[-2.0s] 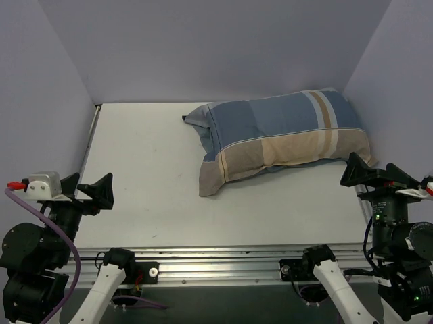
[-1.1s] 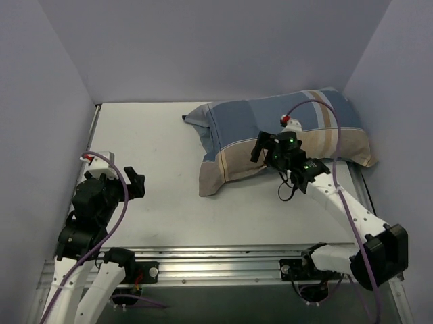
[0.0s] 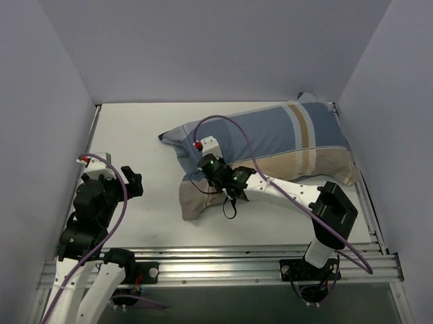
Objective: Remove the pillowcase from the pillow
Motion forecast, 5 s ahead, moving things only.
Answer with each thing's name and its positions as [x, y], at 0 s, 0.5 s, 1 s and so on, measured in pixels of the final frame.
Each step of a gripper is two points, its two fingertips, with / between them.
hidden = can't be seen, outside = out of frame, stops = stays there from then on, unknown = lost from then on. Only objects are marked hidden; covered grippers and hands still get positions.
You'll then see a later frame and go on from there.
blue and tan pillowcase: [260, 152] [207, 189] [204, 189] [213, 190] [216, 189] [216, 189] [224, 184] [246, 171] [218, 183] [214, 186] [209, 189]
robot's left gripper: [116, 178]/[140, 174] [121, 178]/[145, 174] [147, 182]/[167, 176] [177, 197]/[192, 192] [171, 179]/[188, 176] [173, 178]/[192, 173] [187, 180]/[201, 174] [210, 171]/[225, 166] [172, 193]/[187, 185] [136, 192]/[154, 184] [157, 177]/[179, 172]
robot's right gripper: [211, 173]/[213, 172] [204, 235]/[212, 225] [238, 171]/[262, 170] [247, 163]/[264, 168] [258, 147]/[277, 154] [242, 155]/[256, 162] [240, 154]/[241, 154] [231, 128]/[233, 128] [184, 175]/[186, 174] [169, 198]/[187, 185] [230, 186]/[254, 182]

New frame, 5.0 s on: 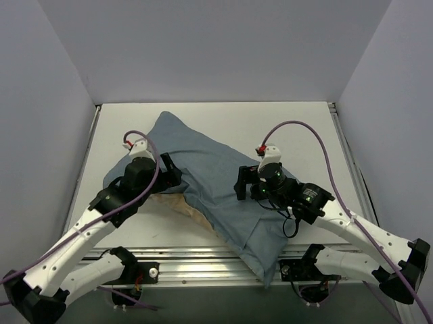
blue and tan pillowcase: [208, 189] [186, 169] [179, 162] stops
robot's left gripper: [158, 177]/[180, 171] [140, 159]/[158, 147] [180, 147]/[202, 152] [183, 156]/[205, 160] [173, 159]/[194, 158] [167, 158]/[187, 154] [161, 159]/[181, 153] [192, 141]/[215, 147] [209, 149]/[231, 156] [192, 165]/[213, 165] [223, 134]/[243, 148]
robot's right gripper: [234, 188]/[257, 184] [211, 170]/[231, 167] [229, 154]/[249, 152] [233, 177]/[248, 173] [226, 179]/[234, 176] [238, 178]/[240, 177] [266, 195]/[268, 195] [245, 159]/[264, 164] [265, 155]/[270, 156] [269, 167]/[271, 168] [263, 162]/[264, 163]

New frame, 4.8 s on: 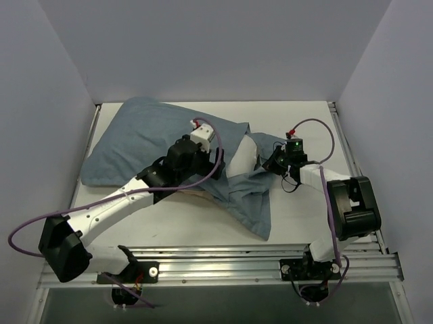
blue and tan pillowcase: [180, 159] [180, 159] [177, 161] [167, 176] [160, 189] [159, 192] [154, 198] stops
white pillow: [177, 157] [177, 157] [174, 159] [165, 174] [158, 187] [158, 189] [153, 195] stops
robot's left gripper: [203, 154]/[224, 164] [253, 130]/[266, 148] [245, 142]/[254, 155] [230, 170]/[240, 182] [230, 176]/[230, 176] [231, 175]/[233, 177] [221, 176]/[233, 188] [218, 176]/[233, 190] [216, 176]/[232, 190] [220, 169]/[234, 185] [217, 171]/[229, 185]
robot's right gripper: [263, 166]/[264, 167] [263, 159]/[264, 160] [266, 160]/[267, 161] [257, 169]/[259, 169] [256, 177]/[258, 177] [259, 171]/[261, 172] [250, 164]/[266, 167] [233, 168]/[251, 166] [237, 174]/[241, 174] [244, 174]/[245, 174] [244, 173]/[246, 173]

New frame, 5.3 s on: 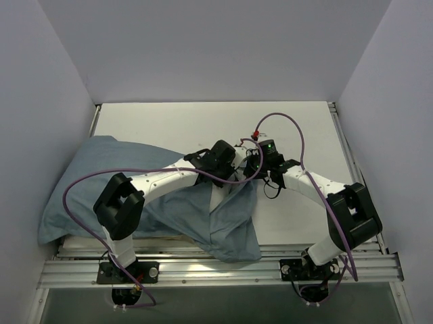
blue and tan pillowcase: [153, 197] [157, 195] [161, 192] [165, 190] [168, 188] [168, 187] [166, 187] [163, 188] [171, 185] [177, 182] [188, 171]
white pillow: [152, 194] [156, 191] [161, 188] [165, 185] [168, 183] [169, 182] [170, 181] [170, 180] [175, 179] [179, 178] [190, 167]
robot's left gripper: [223, 179]/[225, 181] [223, 178]/[223, 178] [224, 175]/[224, 175] [227, 138]/[227, 138] [229, 139]/[229, 139] [229, 137]/[229, 137] [217, 129]/[217, 129] [205, 119]/[205, 119] [227, 120]/[237, 122] [192, 132]/[217, 135] [162, 172]/[183, 168]
robot's right gripper: [244, 173]/[246, 173] [244, 171]/[246, 171] [242, 169]/[243, 169] [245, 168]/[248, 168] [244, 162]/[256, 162] [231, 177]/[241, 178] [252, 190]/[254, 190] [250, 198]/[251, 198] [245, 186]/[262, 188] [250, 183]/[270, 184] [238, 191]/[241, 190]

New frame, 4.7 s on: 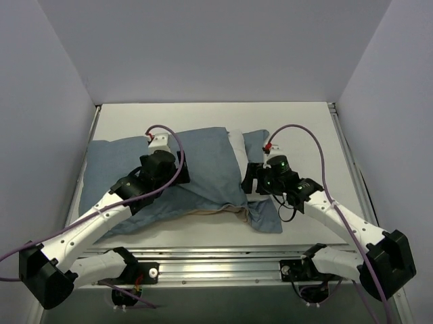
blue and tan pillowcase: [177, 181] [195, 164] [203, 156] [202, 156] [202, 155] [202, 155] [197, 155] [193, 155] [191, 156] [188, 156] [180, 154]
white pillow: [179, 178] [197, 160] [206, 151] [205, 150] [204, 150] [204, 150] [205, 156] [205, 162] [206, 166] [202, 167] [190, 168]
robot's left gripper: [163, 171]/[187, 169] [173, 148]/[195, 145] [182, 165]/[202, 164] [195, 192]/[209, 189] [200, 192]/[210, 190] [201, 192]/[201, 192] [173, 173]/[173, 173] [161, 178]/[174, 170] [187, 142]/[206, 142] [199, 151]/[219, 152] [179, 158]/[200, 158]
robot's right gripper: [242, 185]/[260, 184] [233, 195]/[234, 194] [228, 192]/[230, 192] [226, 190]/[228, 189] [226, 189]/[228, 189] [226, 190]/[228, 189] [241, 187]/[243, 186] [232, 210]/[241, 203] [257, 163]/[278, 164] [245, 176]/[262, 178] [234, 182]/[254, 179]

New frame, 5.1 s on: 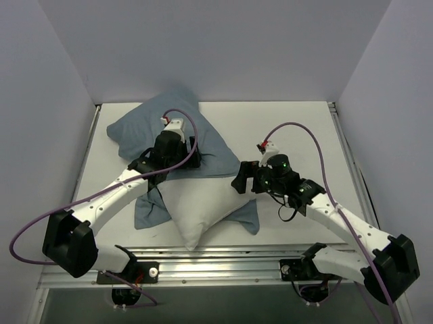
blue and tan pillowcase: [177, 154] [175, 152] [175, 152] [175, 154] [176, 156] [168, 159] [158, 162] [149, 165] [143, 162] [141, 160] [141, 158]
white pillow: [187, 169] [185, 167] [185, 167] [186, 169] [189, 172] [190, 170] [188, 167] [186, 164] [185, 163] stops
robot's left gripper: [180, 158]/[200, 158] [182, 157]/[202, 157] [197, 131]/[218, 138] [218, 153]/[232, 164] [218, 150]/[218, 150] [184, 123]/[184, 123] [172, 122]/[181, 124] [154, 131]/[179, 129] [119, 175]/[143, 166] [122, 179]/[145, 171] [130, 177]/[153, 171]
robot's right gripper: [232, 183]/[253, 180] [228, 190]/[230, 189] [232, 186]/[234, 186] [234, 187]/[236, 186] [237, 187]/[239, 186] [262, 175]/[264, 174] [258, 180]/[263, 178] [213, 201]/[234, 183] [206, 206]/[219, 184] [212, 186]/[217, 179] [211, 173]/[213, 171]

